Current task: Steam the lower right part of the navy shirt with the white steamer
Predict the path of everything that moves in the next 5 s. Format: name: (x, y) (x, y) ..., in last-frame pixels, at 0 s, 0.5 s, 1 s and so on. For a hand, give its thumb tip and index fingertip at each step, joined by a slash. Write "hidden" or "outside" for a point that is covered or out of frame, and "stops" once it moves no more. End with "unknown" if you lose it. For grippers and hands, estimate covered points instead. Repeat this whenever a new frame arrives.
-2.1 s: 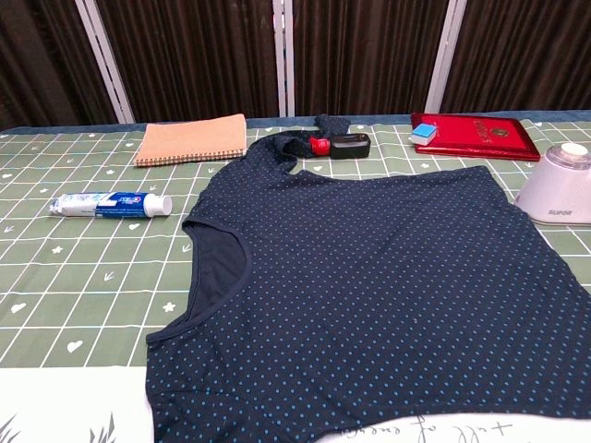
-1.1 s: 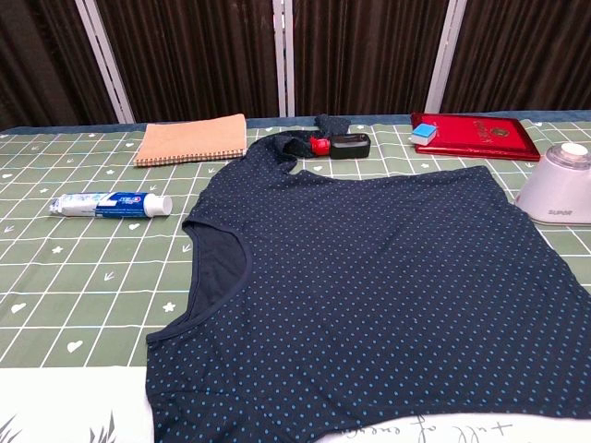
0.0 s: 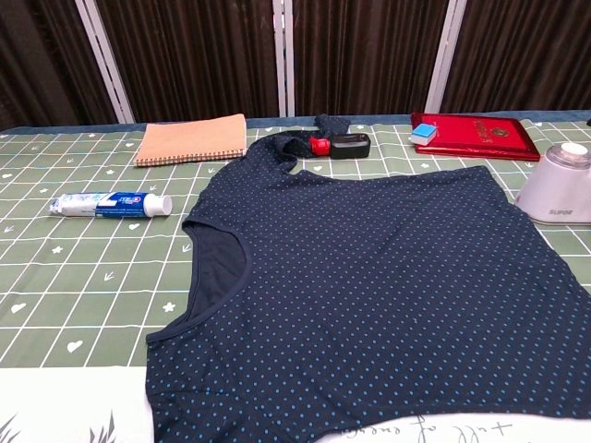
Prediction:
white handheld steamer: (569, 187) (567, 187) (566, 174) (548, 148) (482, 164) (408, 252) (390, 297) (433, 288) (468, 278) (448, 300) (401, 339)
right robot hand: outside (589, 192)/(585, 152) outside outside (516, 167)/(502, 131) (445, 239)/(413, 213) (427, 279)/(394, 260) (470, 275)/(437, 251) (506, 268)/(472, 241) (487, 286)/(451, 260) (444, 317)/(402, 295)

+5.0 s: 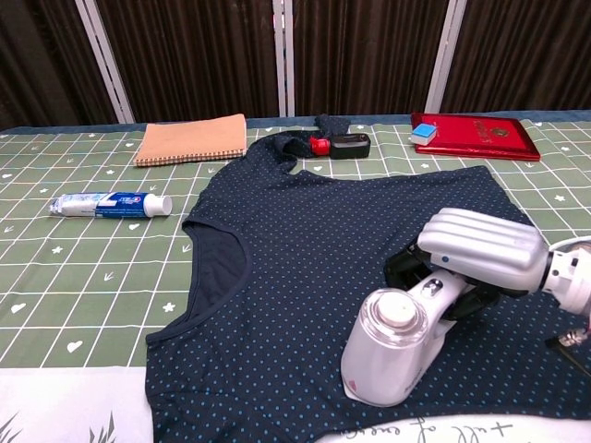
white handheld steamer: (401, 339) (453, 306) (504, 275) (453, 303) (418, 329) (477, 286) (530, 210) (569, 175) (582, 184) (581, 193) (581, 193)
right robot hand: (444, 317)/(402, 295) (493, 291)/(454, 267) (545, 264)/(507, 237) (494, 287)/(455, 262) (460, 309)/(418, 286) (519, 272)/(480, 245) (567, 204)/(542, 176) outside outside outside outside

